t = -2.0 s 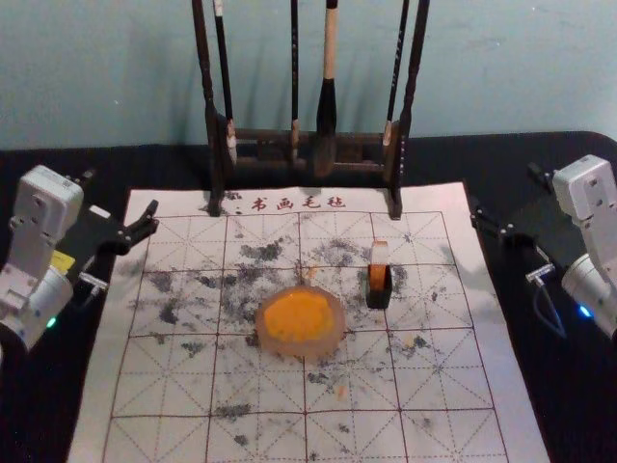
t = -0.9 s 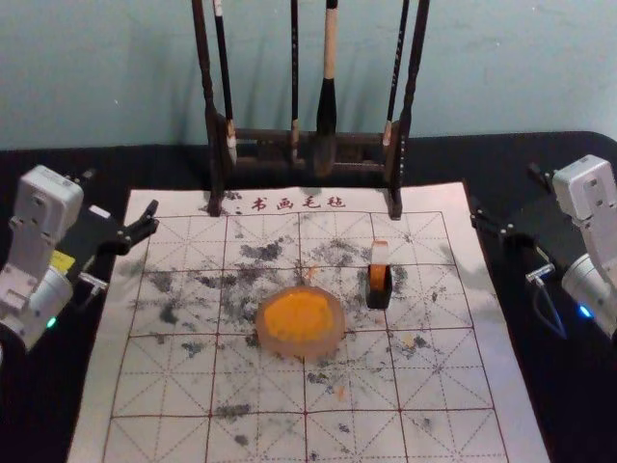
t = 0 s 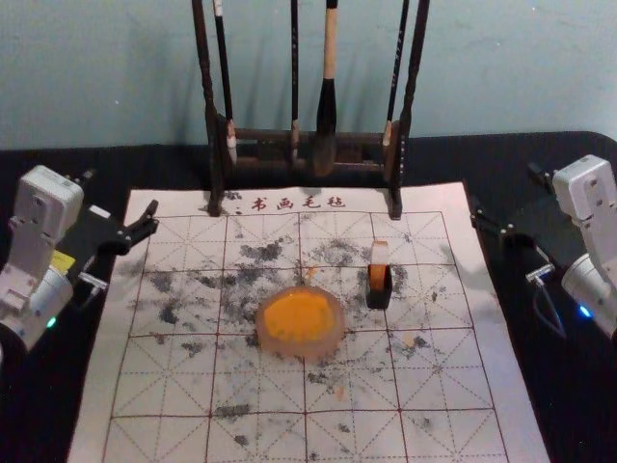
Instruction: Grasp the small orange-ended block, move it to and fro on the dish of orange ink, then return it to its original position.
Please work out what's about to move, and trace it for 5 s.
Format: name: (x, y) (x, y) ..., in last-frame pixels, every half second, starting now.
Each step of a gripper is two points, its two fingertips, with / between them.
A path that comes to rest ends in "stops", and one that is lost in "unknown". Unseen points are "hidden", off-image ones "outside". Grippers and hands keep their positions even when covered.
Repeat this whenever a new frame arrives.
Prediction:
robot's right gripper: (474, 197)/(530, 165) (436, 213)/(485, 175) (389, 236)/(425, 204) (373, 247)/(400, 221) (372, 253)/(395, 226) (367, 261)/(386, 233) (364, 267)/(381, 237) (364, 267)/(382, 236) (364, 264)/(379, 239) (369, 257)/(376, 246) (374, 253)/(376, 249)

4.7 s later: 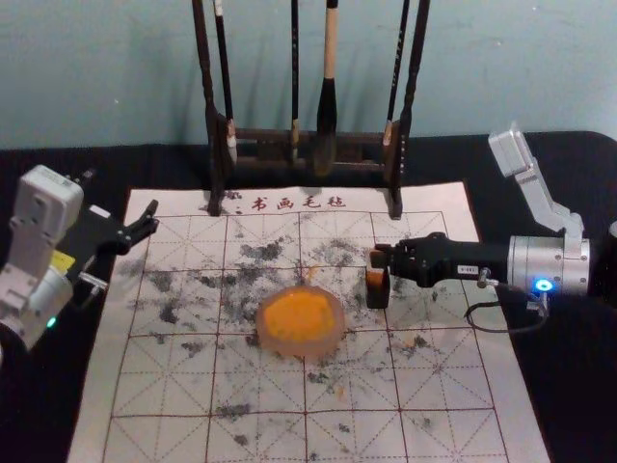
orange ink stick: (375, 272) (378, 268) (380, 263) (362, 261) (338, 259) (314, 257) (308, 266) (303, 276) (298, 284) stops
robot's right gripper: (373, 254)/(376, 248) (374, 253)/(376, 249) (377, 244)/(379, 239) (391, 194)/(396, 188) (354, 196)/(360, 190) (310, 238)/(315, 232) (301, 259)/(307, 253) (303, 263)/(309, 258) (294, 263)/(300, 258) stops

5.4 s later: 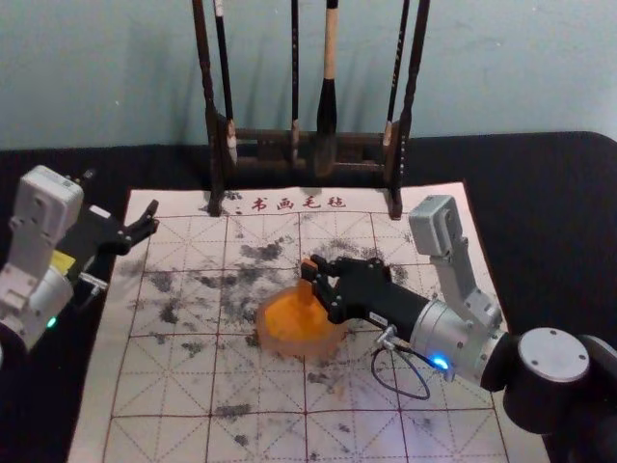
orange ink stick: (307, 283) (318, 286) (315, 301) (294, 309) (300, 297) (306, 286) (315, 288) (315, 303) (310, 299) (304, 290) (298, 282)
robot's right gripper: (307, 264)/(313, 258) (318, 268)/(324, 262) (314, 284)/(320, 278) (293, 289)/(299, 283) (289, 271)/(295, 266) (304, 264)/(310, 259) (320, 269)/(326, 264) (317, 284)/(323, 278) (296, 292)/(302, 286) (284, 278)/(290, 273) (298, 262)/(304, 257)

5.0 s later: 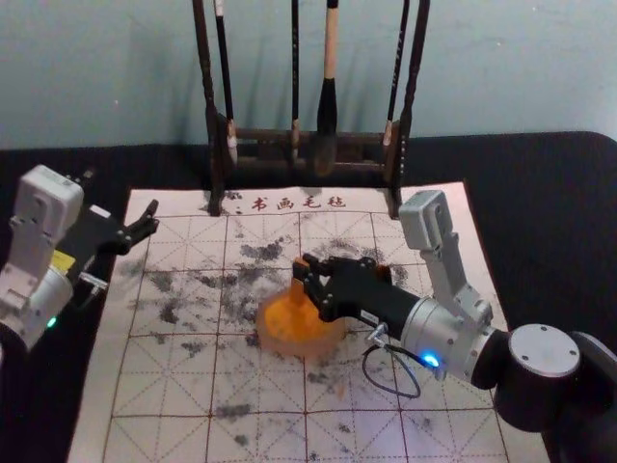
orange ink stick: (298, 282) (315, 287) (321, 294) (313, 307) (297, 312) (294, 305) (295, 295) (296, 289) (300, 287) (302, 275) (327, 249)
robot's right gripper: (298, 262)/(304, 257) (316, 265)/(322, 260) (321, 274)/(327, 268) (314, 289)/(320, 284) (296, 296)/(302, 291) (283, 286)/(289, 280) (287, 276)/(293, 270) (298, 269)/(305, 264) (300, 268)/(307, 263) (302, 258)/(308, 253) (327, 220)/(333, 215)

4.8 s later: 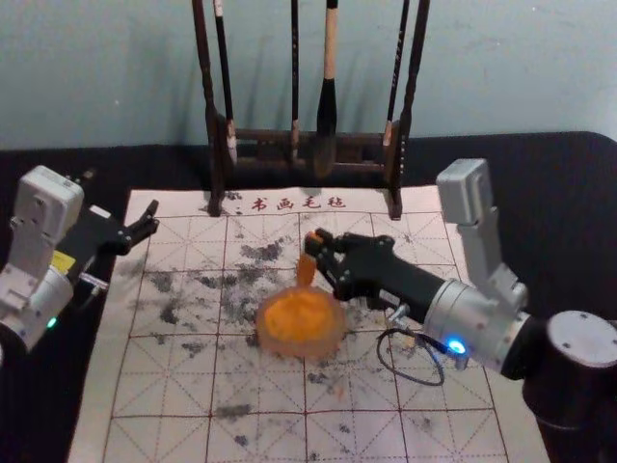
orange ink stick: (308, 259) (355, 233) (380, 241) (388, 251) (386, 258) (387, 263) (388, 271) stops
robot's right gripper: (310, 237)/(317, 232) (358, 210)/(366, 206) (388, 218)/(395, 215) (392, 232)/(400, 228) (388, 240)/(396, 236) (391, 242)/(398, 238) (392, 252)/(399, 248) (389, 247)/(397, 243) (388, 242)/(396, 238) (392, 246)/(400, 243) (390, 253)/(398, 249)

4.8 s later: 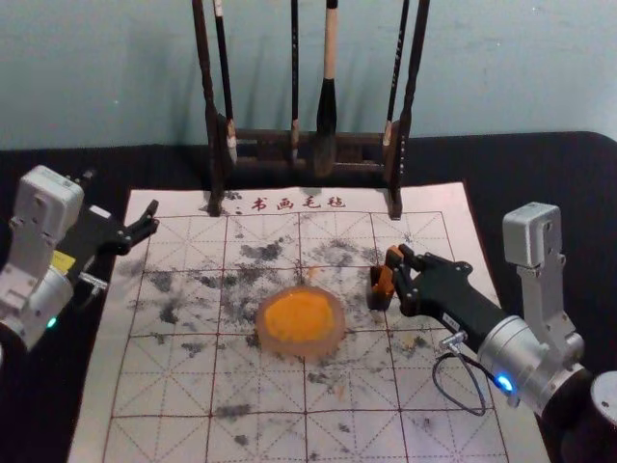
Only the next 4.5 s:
orange ink stick: (389, 270) (388, 273) (388, 276) (386, 280) stops
robot's right gripper: (392, 251)/(400, 247) (390, 257)/(398, 254) (390, 259)/(398, 256) (387, 259)/(400, 254) (373, 263)/(411, 248) (366, 267)/(419, 246) (405, 211)/(464, 192) (424, 250)/(481, 227) stops

